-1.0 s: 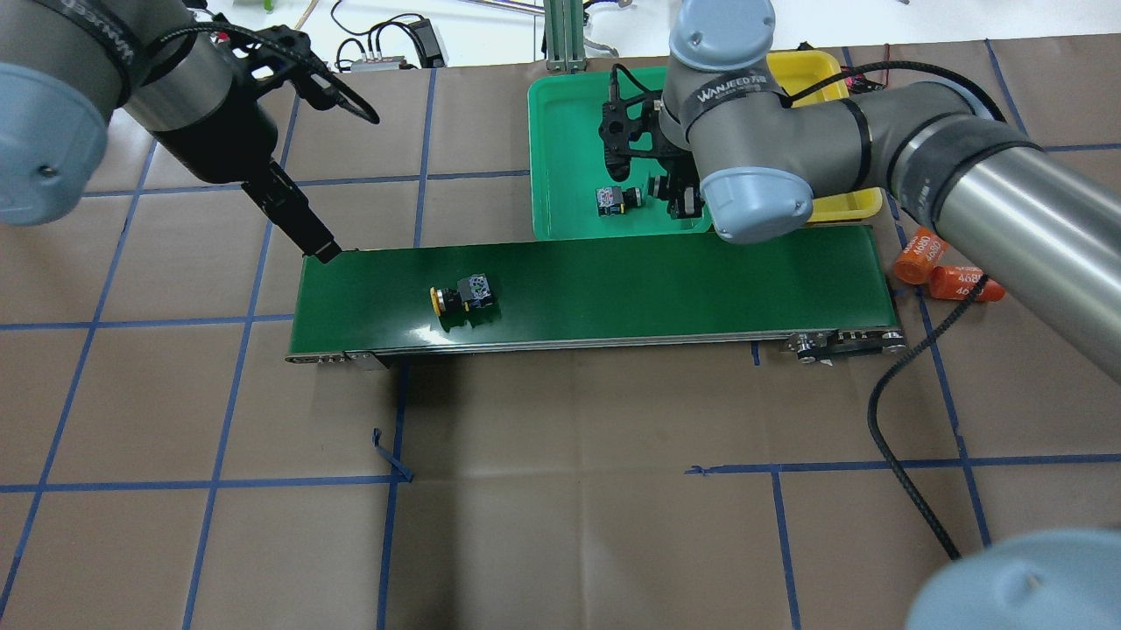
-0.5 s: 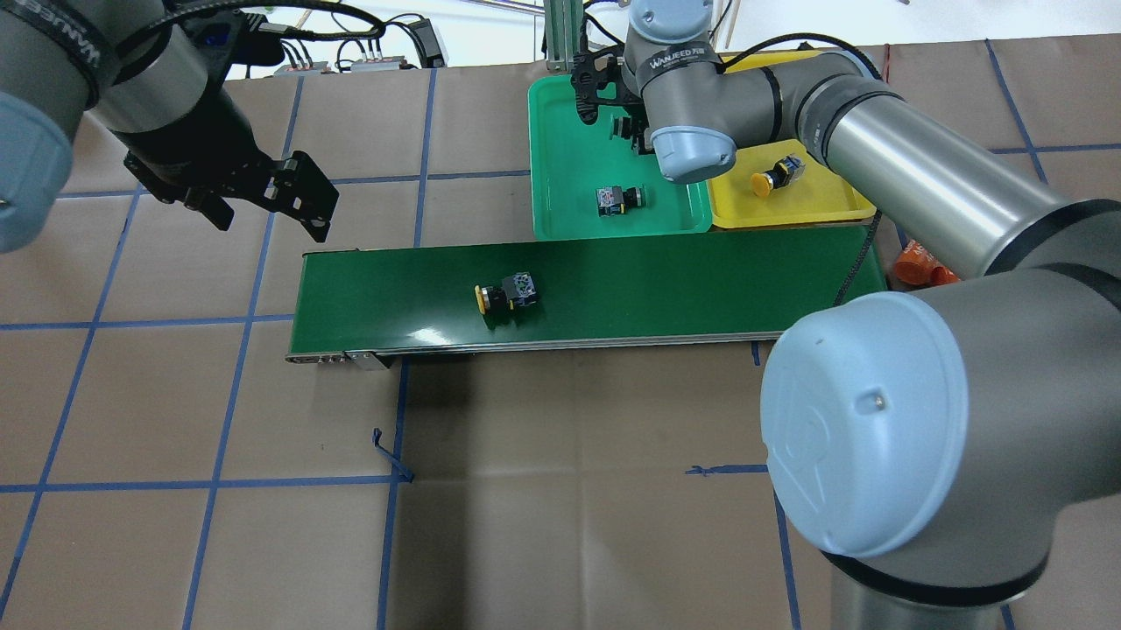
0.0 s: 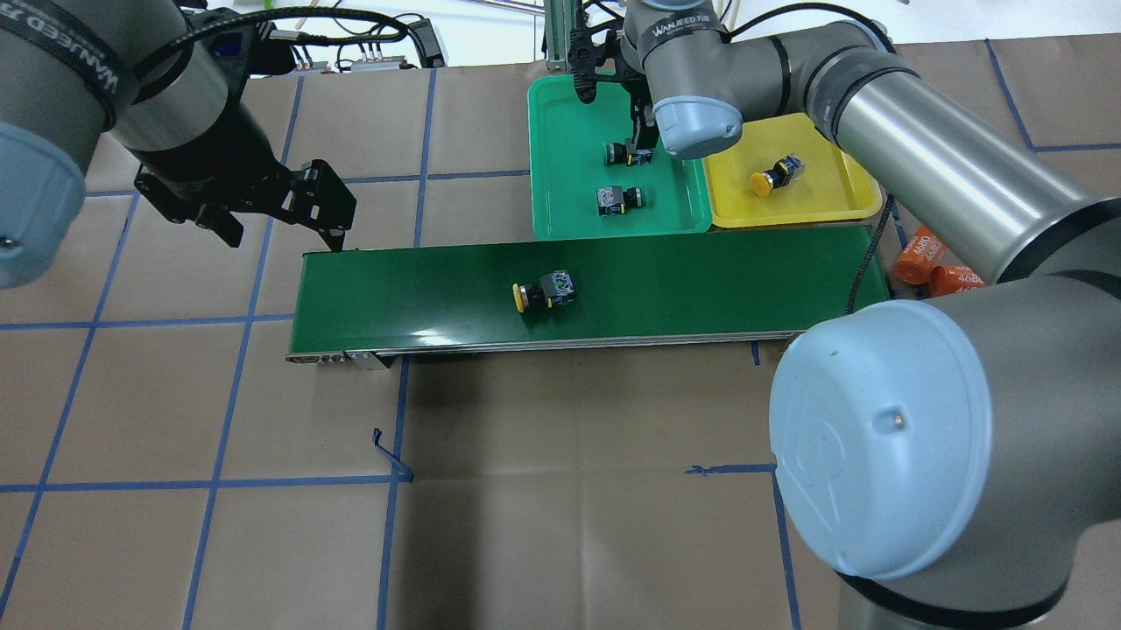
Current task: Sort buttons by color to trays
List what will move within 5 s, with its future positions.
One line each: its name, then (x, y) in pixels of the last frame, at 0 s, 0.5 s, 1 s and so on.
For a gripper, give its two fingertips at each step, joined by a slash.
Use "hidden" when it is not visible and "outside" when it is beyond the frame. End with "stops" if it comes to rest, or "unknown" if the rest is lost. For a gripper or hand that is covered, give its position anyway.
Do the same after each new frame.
yellow-capped push button: (545, 292) (581, 291) (616, 288) (647, 287) (685, 289) (718, 269) (734, 215) (749, 160) (759, 122) stops
robot's right gripper: (639, 139)/(633, 81) (672, 178)/(663, 121) (681, 239)/(669, 184) (685, 295)/(666, 240) (699, 310)/(681, 259) (729, 281)/(720, 256) (744, 195)/(737, 168) (766, 134)/(759, 110) (774, 120)/(765, 89) (795, 113)/(789, 58) (800, 150)/(823, 93)

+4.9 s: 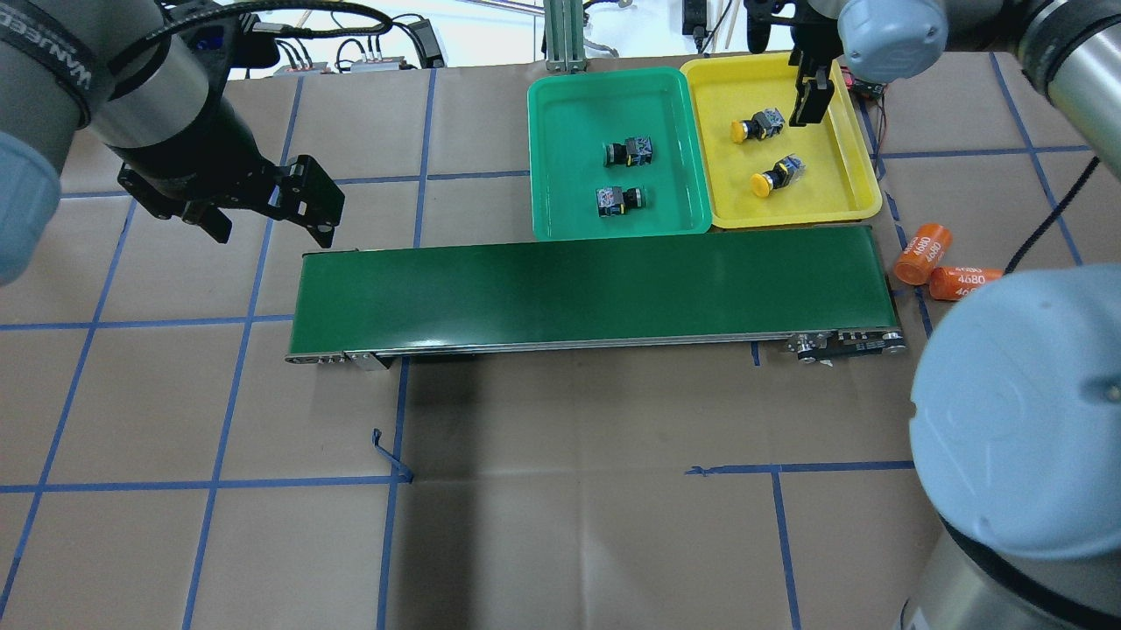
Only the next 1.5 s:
robot's left gripper: (233, 236)/(328, 239) (232, 236)/(327, 239) (239, 232)/(334, 231) (250, 215)/(343, 205)
robot's right gripper: (799, 138)/(813, 81) (804, 179)/(864, 130) (776, 181)/(864, 168) (768, 150)/(863, 154)

